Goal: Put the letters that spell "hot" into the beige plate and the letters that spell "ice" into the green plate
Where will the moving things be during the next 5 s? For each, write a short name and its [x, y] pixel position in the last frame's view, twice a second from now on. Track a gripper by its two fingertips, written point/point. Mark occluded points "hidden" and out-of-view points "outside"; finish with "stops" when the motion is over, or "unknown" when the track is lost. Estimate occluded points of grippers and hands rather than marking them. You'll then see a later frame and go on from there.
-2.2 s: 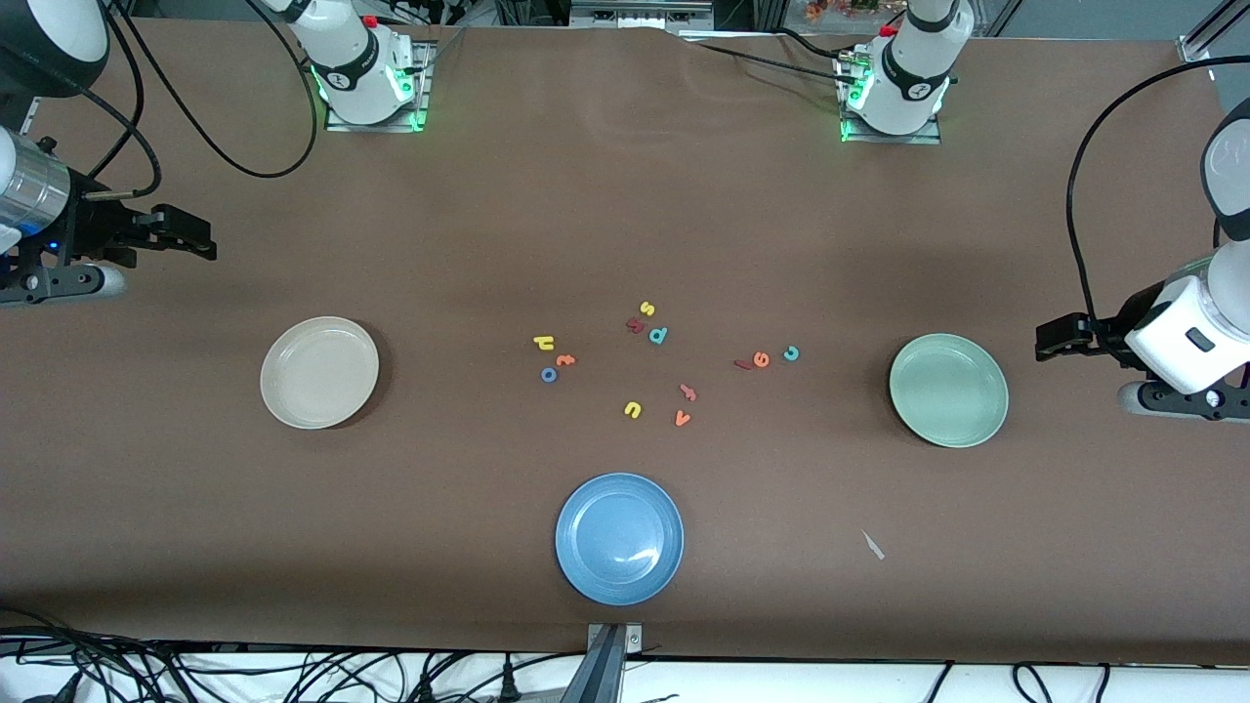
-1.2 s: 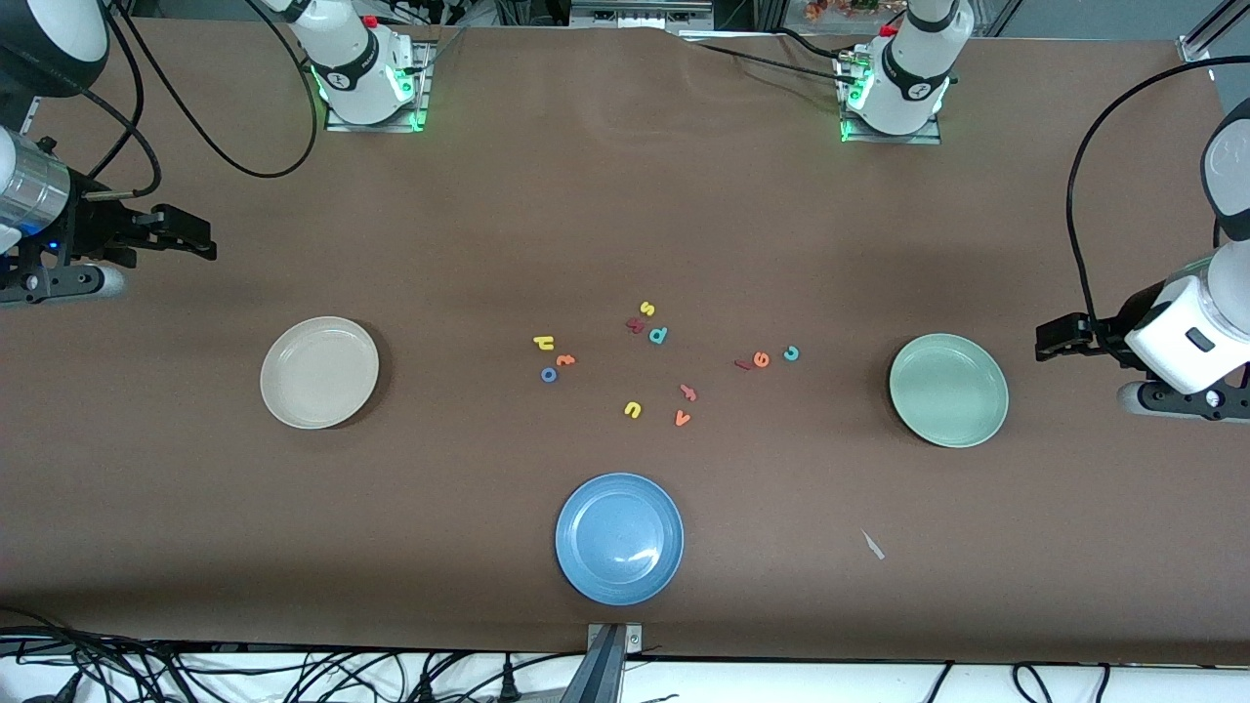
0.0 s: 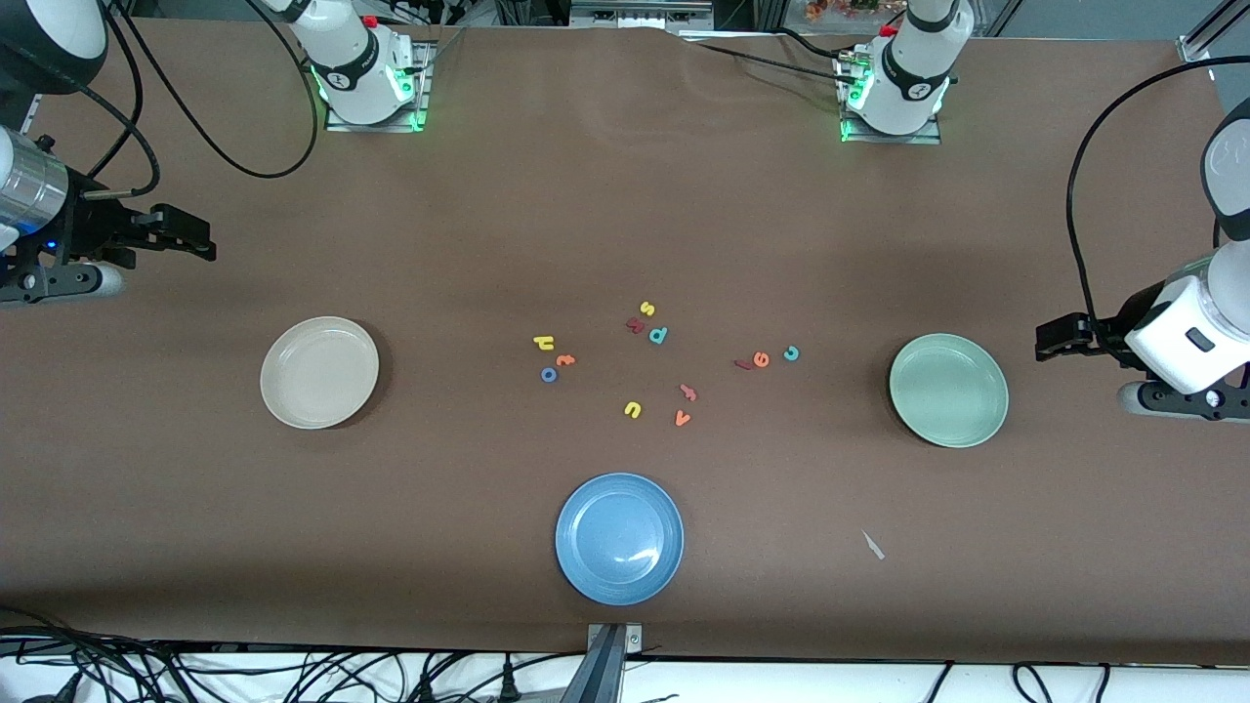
robot's left gripper: [1040, 353]/[1118, 359] [1040, 353]/[1118, 359] [1040, 353]/[1118, 359] [1040, 353]/[1118, 359] [1040, 353]/[1118, 359] [1040, 353]/[1117, 359] [1028, 352]/[1106, 360] [1028, 352]/[1106, 360] [1021, 355]/[1097, 363] [976, 362]/[1046, 366] [888, 376]/[949, 364]

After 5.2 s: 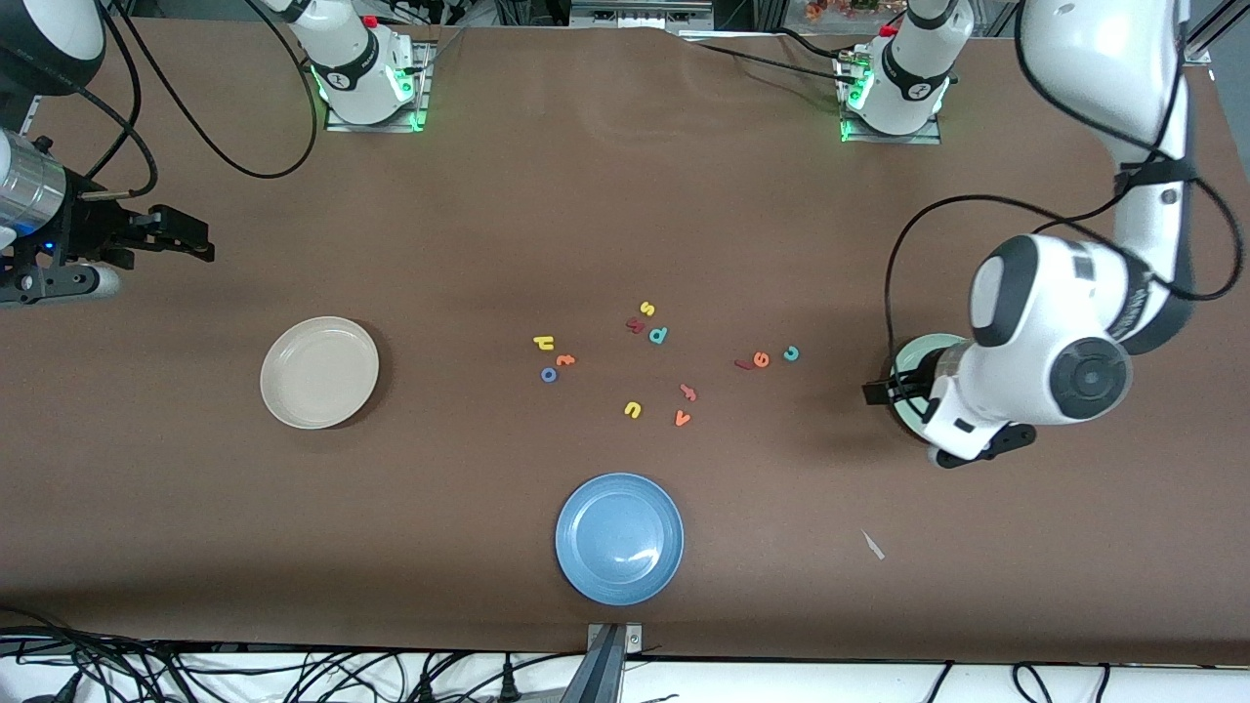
teal letter c: [791, 353] [791, 353] [791, 353] hidden hidden hidden hidden hidden hidden hidden [934, 379]
robot's left gripper: [871, 387]/[928, 371] [813, 390]/[860, 369] [795, 386]/[830, 370] [777, 369]/[809, 356] [778, 363]/[807, 351] [785, 359]/[798, 354] [786, 359]/[797, 354] [800, 365]/[812, 360] [865, 363]/[878, 358] [944, 370]/[958, 367] [934, 382]/[956, 377]
robot's right gripper: [135, 261]/[208, 254] [136, 261]/[209, 254] [182, 293]/[250, 283] [316, 333]/[379, 324] [424, 353]/[481, 348] [478, 340]/[530, 333] [498, 331]/[548, 325] [510, 338]/[559, 335] [523, 337]/[572, 336] stops

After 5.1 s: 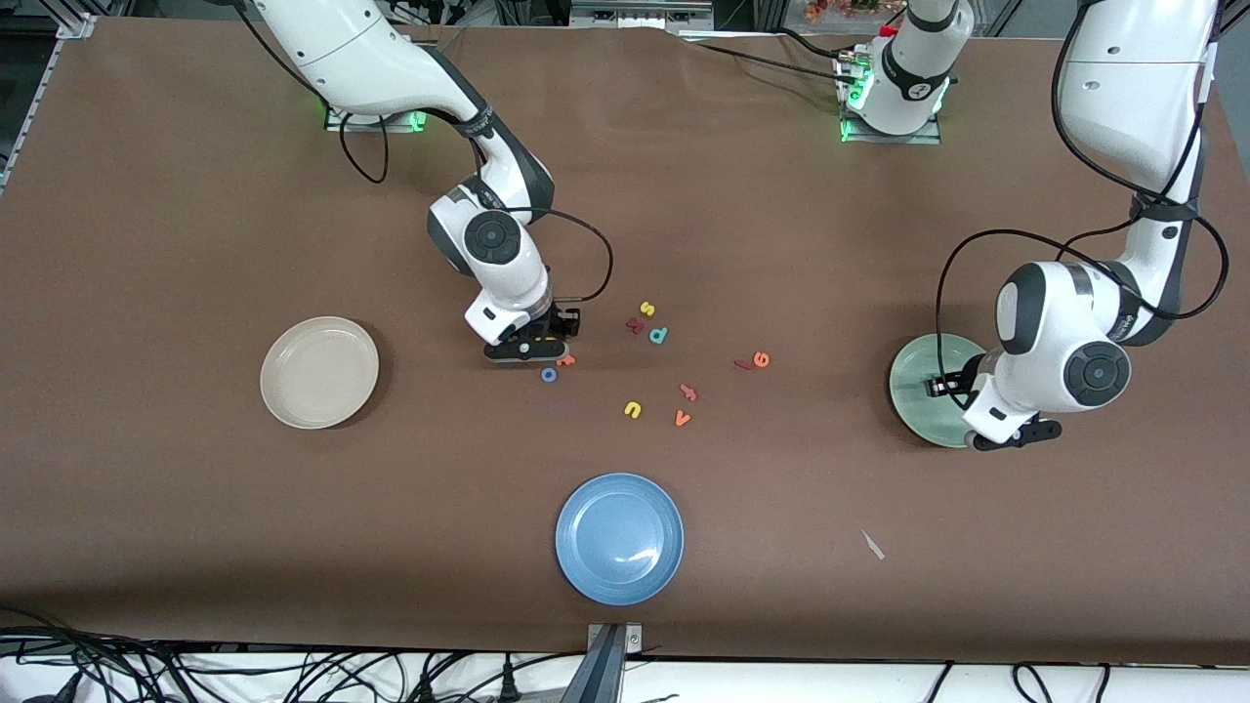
yellow letter h: hidden hidden hidden hidden [324, 357] [360, 371] hidden [361, 371] stops
robot's left gripper: [932, 385]/[960, 380] [893, 406]/[945, 395] [802, 400]/[851, 381] [764, 404]/[805, 383] [746, 386]/[780, 362] [745, 365]/[777, 343] [746, 367]/[769, 350] [746, 367]/[765, 352] [749, 364]/[760, 356] [777, 373]/[788, 365] [876, 376]/[889, 369]
robot's right gripper: [533, 341]/[561, 340] [539, 341]/[558, 341] [506, 345]/[527, 344] [401, 364]/[423, 360] [305, 362]/[330, 356] [300, 360]/[345, 350] [378, 375]/[421, 370] [470, 377]/[512, 378] [515, 368]/[554, 376] stops

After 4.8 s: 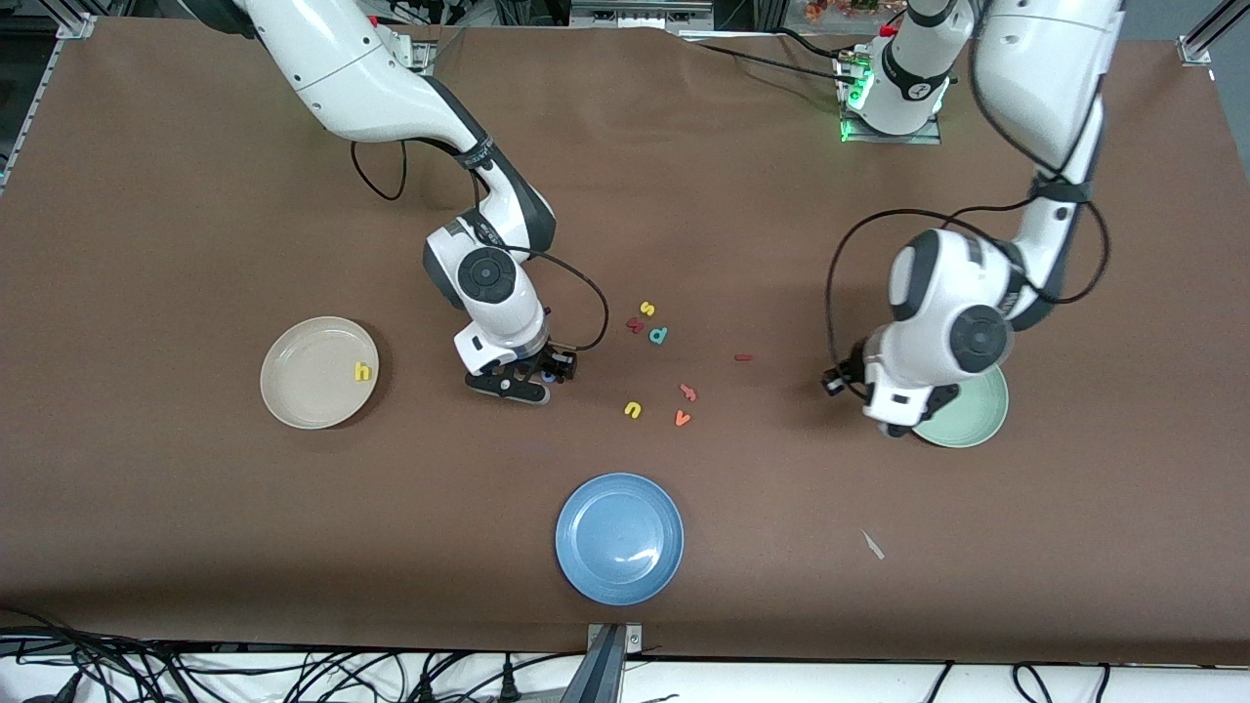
blue letter o: [549, 373] [549, 373] [549, 373] hidden hidden hidden hidden hidden hidden [305, 351] [305, 351]
robot's left gripper: [830, 375]/[842, 367] [938, 380]/[951, 375] [979, 384]/[994, 380] [946, 403]/[994, 390] [838, 407]/[886, 387] [750, 390]/[789, 368] [736, 375]/[763, 358] [726, 370]/[750, 352] [726, 363]/[743, 350] [731, 360]/[742, 352] [736, 359]/[742, 355]
robot's right gripper: [524, 370]/[559, 378] [526, 371]/[559, 378] [529, 373]/[555, 378] [534, 375]/[551, 378] [536, 375]/[550, 378] [504, 380]/[519, 383] [357, 378]/[374, 376] [294, 357]/[319, 352] [337, 354]/[370, 351] [457, 349]/[490, 351] [520, 342]/[552, 348]

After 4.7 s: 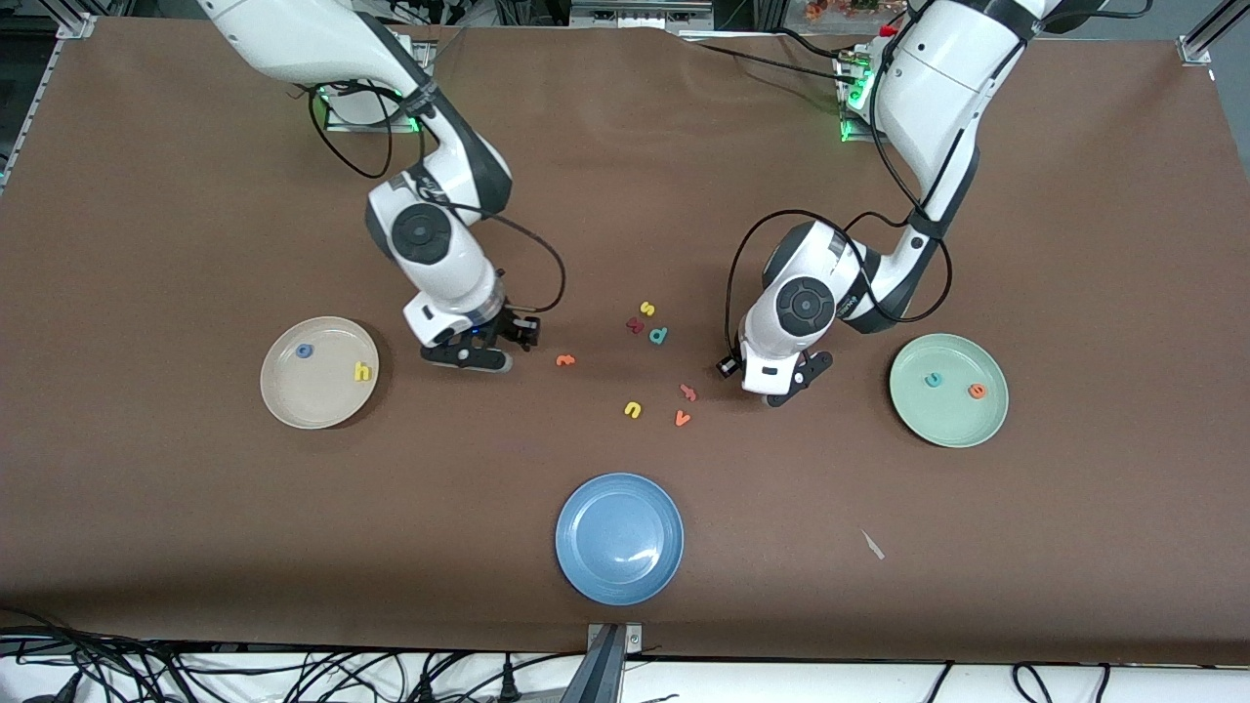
orange letter t: [564, 359] hidden hidden hidden hidden hidden hidden hidden [327, 364] stops
robot's left gripper: [732, 360]/[742, 353] [737, 360]/[743, 355] [784, 369]/[787, 367] [905, 368]/[908, 367] [977, 366]/[982, 365] [959, 381]/[1004, 374] [994, 397]/[1066, 392] [1000, 396]/[1074, 392] [1036, 344]/[1121, 340] [994, 313]/[1078, 313] [971, 303]/[1057, 303]
robot's right gripper: [493, 343]/[524, 347] [539, 345]/[570, 351] [545, 352]/[576, 358] [546, 355]/[576, 361] [547, 358]/[573, 362] [551, 361]/[569, 363] [485, 376]/[504, 378] [335, 354]/[356, 352] [288, 346]/[327, 342] [279, 343]/[338, 340] [235, 312]/[301, 313]

